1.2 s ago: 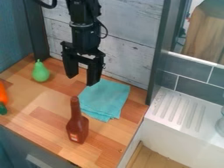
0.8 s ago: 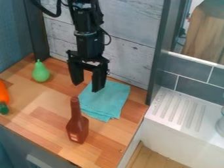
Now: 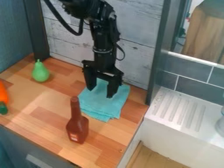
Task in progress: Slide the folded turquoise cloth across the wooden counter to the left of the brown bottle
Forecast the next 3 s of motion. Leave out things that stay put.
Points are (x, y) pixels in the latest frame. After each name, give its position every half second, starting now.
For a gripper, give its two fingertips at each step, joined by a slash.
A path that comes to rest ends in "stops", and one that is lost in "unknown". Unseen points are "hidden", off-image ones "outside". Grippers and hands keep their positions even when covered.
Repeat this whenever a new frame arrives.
folded turquoise cloth: (104, 99) (104, 99) (86, 99) (62, 103) (46, 107) (43, 108) (43, 108)
black robot gripper: (91, 89)/(111, 97) (93, 95)/(112, 103) (75, 98)/(95, 104) (51, 102)/(72, 107) (40, 98)/(62, 102) (52, 77)/(72, 81) (56, 66)/(76, 72)

